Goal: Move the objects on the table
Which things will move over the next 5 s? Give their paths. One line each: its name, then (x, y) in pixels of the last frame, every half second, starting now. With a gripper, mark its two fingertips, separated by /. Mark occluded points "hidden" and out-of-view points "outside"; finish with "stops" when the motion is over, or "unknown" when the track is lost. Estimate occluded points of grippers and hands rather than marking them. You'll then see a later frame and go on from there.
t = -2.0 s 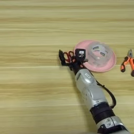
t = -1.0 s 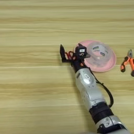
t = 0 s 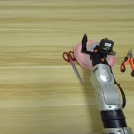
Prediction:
orange and black pliers: (129, 63) (129, 63) (129, 63) (129, 63) (128, 63) (128, 63) (128, 63) (127, 62) (124, 61) (123, 53) (123, 52)
black robot gripper: (85, 33)/(106, 38) (106, 45)/(120, 50) (127, 57)/(133, 62) (126, 71)/(133, 75) (122, 71)/(133, 74) (124, 72)/(133, 73) (127, 72)/(133, 72) (132, 71)/(133, 71) (129, 69)/(132, 70) (130, 56)/(133, 56) (130, 53)/(133, 53)

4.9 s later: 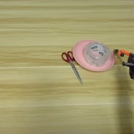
orange and black pliers: (123, 53) (122, 47) (121, 45) (121, 40) (121, 30) (106, 21) (77, 22) (63, 30) (58, 37) (53, 44) (47, 77)
black robot gripper: (130, 55)/(133, 55) (130, 44)/(133, 44) (128, 39)/(133, 39) (128, 31)/(133, 31) (128, 20)/(133, 20) (112, 10)/(117, 9) (82, 11)/(86, 9) (66, 20)/(69, 18) (61, 30)/(64, 28) (56, 39)/(58, 37) (61, 54)/(63, 53)

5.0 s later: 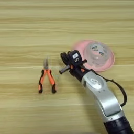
orange and black pliers: (47, 77) (43, 83) (42, 84) stops
black robot gripper: (61, 54)/(63, 53) (64, 61)/(66, 60) (66, 61)/(68, 60) (66, 58)/(68, 57) (69, 55)/(73, 54) (78, 50)/(86, 49) (92, 46)/(106, 45) (118, 48)/(133, 49) (133, 56)/(133, 60) (133, 66)/(133, 70) (133, 66)/(133, 70)

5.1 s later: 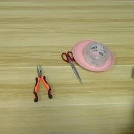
small white and red box: hidden hidden hidden hidden (133, 62) (128, 51) (117, 38) (91, 37) (72, 42) (62, 57) (59, 63)
black robot gripper: (133, 66)/(133, 70) (133, 64)/(133, 67) (133, 63)/(133, 66) (133, 64)/(133, 66) (132, 64)/(133, 65) (124, 52)/(132, 52) (112, 38)/(122, 38) (86, 38)/(96, 37) (68, 43)/(77, 42) (59, 59)/(67, 56) (54, 65)/(63, 63)

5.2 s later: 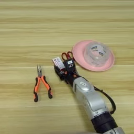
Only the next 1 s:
black robot gripper: (54, 66)/(63, 63) (52, 65)/(65, 60) (49, 65)/(66, 58)

